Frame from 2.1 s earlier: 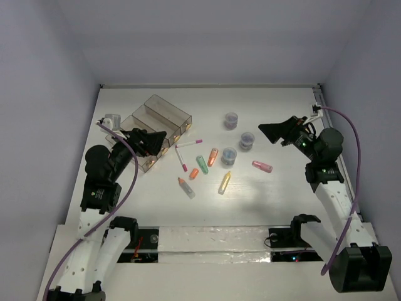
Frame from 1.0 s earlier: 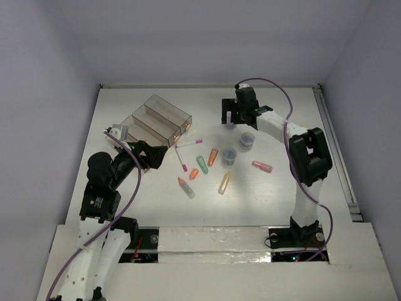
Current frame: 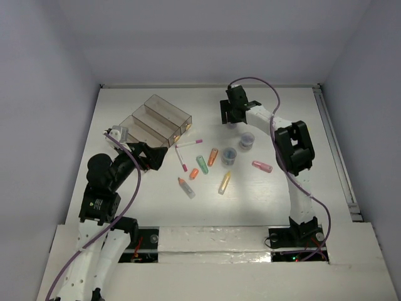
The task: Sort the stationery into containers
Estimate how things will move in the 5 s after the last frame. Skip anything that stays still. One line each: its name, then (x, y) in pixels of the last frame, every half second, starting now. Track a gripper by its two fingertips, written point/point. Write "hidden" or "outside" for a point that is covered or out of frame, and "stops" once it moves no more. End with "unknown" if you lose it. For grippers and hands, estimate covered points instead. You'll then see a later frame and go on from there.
round tub of purplish paper clips: (231, 120) (226, 119) (187, 108) (168, 116) (169, 125) (169, 134) stops
round tub of bluish paper clips: (229, 156) (229, 156) (229, 156) (229, 156) (229, 156) (229, 156) (229, 156) (229, 156) (229, 156) (227, 153) (207, 136)
robot's left gripper: (147, 143)/(167, 147) (147, 143)/(167, 147) (139, 145)/(160, 145) stops
robot's right gripper: (226, 120)/(240, 119) (222, 118)/(234, 115) (174, 97)/(187, 92) (157, 118)/(168, 113) (160, 124)/(171, 119) (163, 134)/(174, 128) (161, 136)/(175, 128) (196, 119)/(199, 118) (222, 148)/(239, 144) (224, 156)/(237, 152) (206, 126)/(219, 122)

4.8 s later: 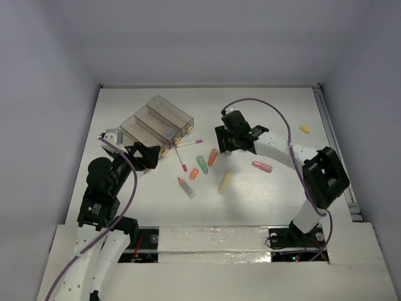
round tub of bluish paper clips: (226, 147) (170, 114) (162, 118) (160, 124) stops
robot's left gripper: (138, 146)/(159, 146) (137, 146)/(159, 146) (137, 146)/(159, 146) (137, 146)/(159, 146) (137, 146)/(159, 146) (137, 146)/(159, 146) (145, 142)/(165, 142) (203, 136)/(223, 138) (236, 132)/(256, 138) (239, 135)/(258, 142) (242, 140)/(252, 145)
robot's right gripper: (221, 147)/(234, 144) (166, 112)/(177, 107) (152, 118)/(162, 113) (154, 123)/(165, 117) (155, 122)/(166, 117) (155, 125)/(168, 119) (170, 106)/(185, 100) (247, 107)/(268, 109) (273, 131)/(294, 134) (269, 135)/(290, 137) (265, 137)/(286, 138)

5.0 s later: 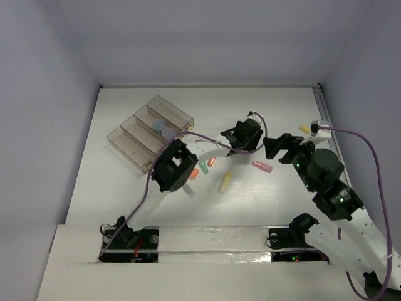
robot's left gripper: (242, 140)/(252, 145) (213, 94)/(226, 95) (141, 111)/(152, 108) (142, 113)/(153, 109) (144, 117)/(154, 114) (139, 116)/(157, 111) (136, 101)/(156, 95) (131, 108)/(155, 104) (130, 143)/(153, 142) (134, 143)/(157, 145) (135, 144)/(158, 145)
robot's right gripper: (265, 137)/(286, 138) (257, 139)/(277, 139) (250, 143)/(269, 141) (248, 145)/(266, 141) (247, 146)/(265, 143) (246, 147)/(264, 144) (244, 147)/(262, 143) (230, 154)/(248, 152) (214, 154)/(231, 152) (208, 149)/(223, 148) (212, 152)/(217, 152)

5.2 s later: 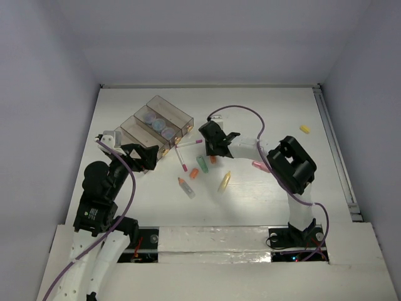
translucent orange correction tape: (212, 155) (196, 133) (176, 122) (178, 121) (179, 124) stops
translucent green correction tape: (202, 165) (202, 165) (202, 165) (202, 165) (202, 165) (202, 165) (202, 165) (202, 165) (202, 164) (198, 154) (177, 117)
robot's right gripper: (211, 150)/(216, 149) (183, 113)/(188, 112) (170, 117)/(174, 114) (172, 113)/(176, 110) (174, 120)/(185, 112) (205, 133)/(205, 133) (205, 163)/(208, 161) (201, 167)/(208, 163) (202, 165)/(206, 163) (199, 156)/(203, 154) (177, 117)/(181, 115)

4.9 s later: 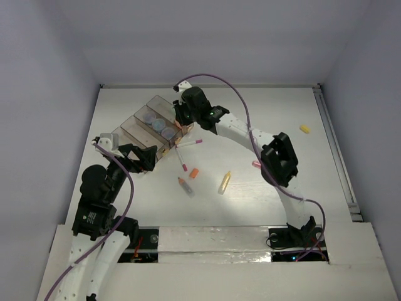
translucent pink correction tape: (262, 167) hidden hidden hidden hidden hidden (262, 167) (262, 167) (265, 167) (258, 167) (216, 140)
robot's left gripper: (133, 144)/(156, 145) (133, 144)/(156, 145) (133, 144)/(156, 146) (134, 144)/(157, 146) (134, 144)/(157, 146) (134, 144)/(157, 146) (136, 144)/(159, 147) (142, 146)/(164, 151) (140, 146)/(162, 152) (140, 146)/(162, 151) (138, 145)/(161, 148)
robot's right gripper: (177, 118)/(181, 116) (174, 118)/(180, 115) (174, 121)/(184, 115) (204, 143)/(217, 139) (222, 184)/(236, 182) (231, 174)/(247, 172) (249, 162)/(265, 158) (254, 165)/(269, 162) (257, 165)/(265, 164) (255, 164)/(260, 163) (200, 130)/(204, 128)

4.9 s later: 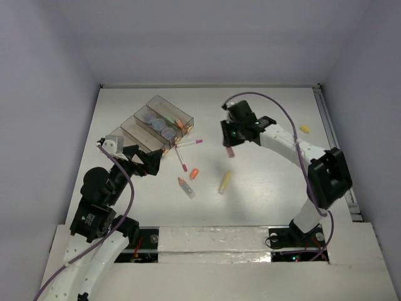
translucent pink correction tape: (229, 149) (180, 117) (176, 117) (175, 120) (176, 121) (177, 122) (177, 122) (177, 122) (177, 122) hidden hidden
white marker with red cap: (181, 158) (181, 158) (181, 158) (181, 158) (181, 158) (181, 158) (181, 158) (180, 160) (179, 160) (171, 157) (145, 148)
robot's left gripper: (139, 145)/(162, 149) (139, 144)/(161, 147) (138, 144)/(161, 147) (138, 144)/(161, 146) (137, 144)/(160, 146) (136, 144)/(159, 145) (136, 144)/(159, 145) (136, 144)/(159, 145) (136, 144)/(159, 145) (134, 144)/(157, 145) (119, 148)/(142, 142)
robot's right gripper: (224, 144)/(228, 143) (173, 109)/(177, 107) (172, 113)/(176, 111) (170, 113)/(179, 109) (174, 127)/(187, 120) (170, 159)/(181, 151) (178, 161)/(187, 156) (181, 159)/(183, 158) (180, 160)/(181, 159) (182, 165)/(184, 164) (140, 147)/(142, 146)

